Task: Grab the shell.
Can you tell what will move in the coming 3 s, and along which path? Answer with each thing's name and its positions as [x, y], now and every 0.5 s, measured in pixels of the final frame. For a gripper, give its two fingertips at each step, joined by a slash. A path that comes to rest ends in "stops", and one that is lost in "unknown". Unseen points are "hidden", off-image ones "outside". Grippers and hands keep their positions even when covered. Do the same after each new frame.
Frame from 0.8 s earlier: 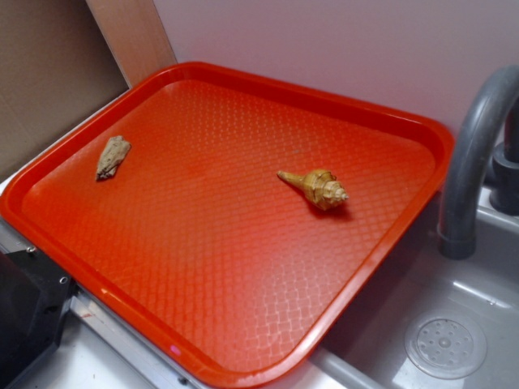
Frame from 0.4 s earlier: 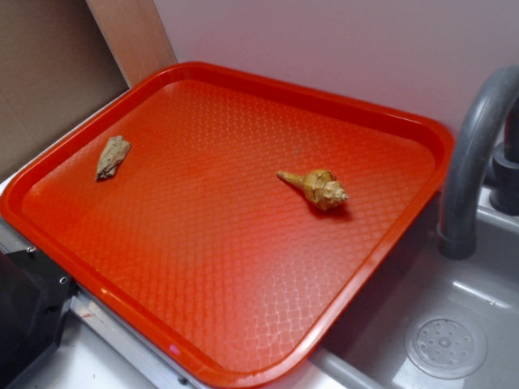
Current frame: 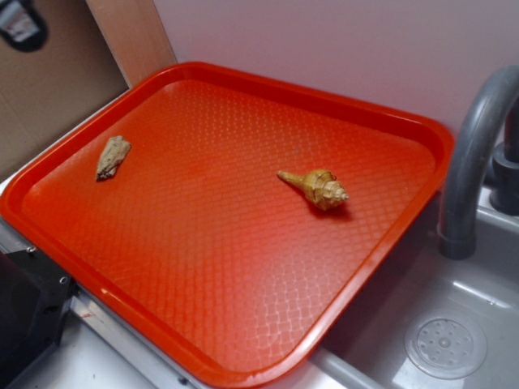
tan spiral seashell: [319, 188] [319, 188] [319, 188] [328, 185] [337, 182] [281, 151] [185, 82]
robot's right gripper: [73, 18]/[82, 50] [226, 70]/[202, 113] [332, 145]/[282, 182] [359, 214]/[308, 247] [375, 226]/[337, 255] [341, 227]/[309, 260] [230, 98]/[220, 130]

